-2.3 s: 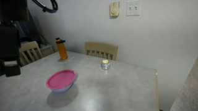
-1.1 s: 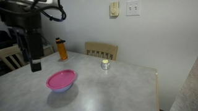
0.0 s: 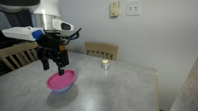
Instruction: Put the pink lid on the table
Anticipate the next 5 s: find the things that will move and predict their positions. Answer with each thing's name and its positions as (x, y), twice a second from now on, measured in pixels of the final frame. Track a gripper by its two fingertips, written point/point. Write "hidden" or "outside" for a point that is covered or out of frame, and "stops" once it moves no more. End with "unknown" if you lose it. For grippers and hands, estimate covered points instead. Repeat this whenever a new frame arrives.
blue bowl: (61, 82) (61, 82) (61, 82) (61, 82) (61, 82) (61, 81) (61, 82) (60, 82) (58, 83) stops
gripper: (62, 74)/(47, 70) (60, 75)/(51, 67) (68, 83)/(61, 75) (76, 79)/(69, 73) (81, 79)/(72, 74) (85, 78)/(75, 74) (87, 75)/(76, 73) (88, 75)/(75, 76) (88, 75)/(76, 76) (85, 71)/(73, 71) (81, 73)/(68, 73)

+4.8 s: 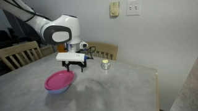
pink lid: (59, 80) (59, 80) (60, 80) (60, 78) (60, 74) (62, 65) (64, 59) (65, 62) (67, 67) (68, 70) (69, 72)
gripper: (82, 71)/(69, 71) (81, 75)/(68, 74) (78, 76)/(71, 76) (75, 76)/(74, 76) (74, 70)/(72, 70) (73, 59)/(71, 59) (74, 51)/(72, 51) (74, 58)/(72, 58) (76, 62)/(74, 62) (76, 62)/(73, 62) (82, 58)/(73, 59)

